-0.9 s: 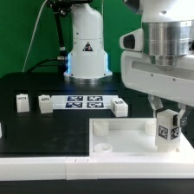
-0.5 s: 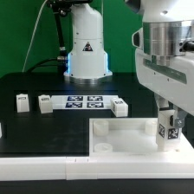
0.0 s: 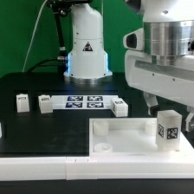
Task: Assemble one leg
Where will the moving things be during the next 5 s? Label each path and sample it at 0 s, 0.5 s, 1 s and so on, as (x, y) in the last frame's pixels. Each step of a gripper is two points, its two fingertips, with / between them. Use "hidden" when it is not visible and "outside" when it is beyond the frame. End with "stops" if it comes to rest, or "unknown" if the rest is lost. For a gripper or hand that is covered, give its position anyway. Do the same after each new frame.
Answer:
gripper: (158, 116)/(185, 127) (154, 119)/(192, 124) (152, 123)/(190, 121) (152, 124)/(187, 120) (161, 122)/(178, 122) (160, 120)/(176, 124) (163, 120)/(173, 125) (163, 118)/(176, 127) (156, 118)/(188, 127) (152, 121)/(191, 123) (153, 124)/(185, 121)

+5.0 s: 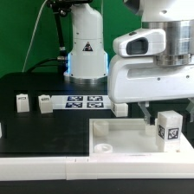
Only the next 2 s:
white table leg with markers: (169, 132) (169, 132) (159, 132) (154, 132) (149, 131)
white square tabletop: (133, 141) (133, 141) (126, 139) (123, 138) (121, 137)
gripper: (153, 124)/(185, 121) (161, 123)/(178, 122) (151, 121)/(168, 124) (140, 119)/(154, 124) (132, 117)/(163, 127)

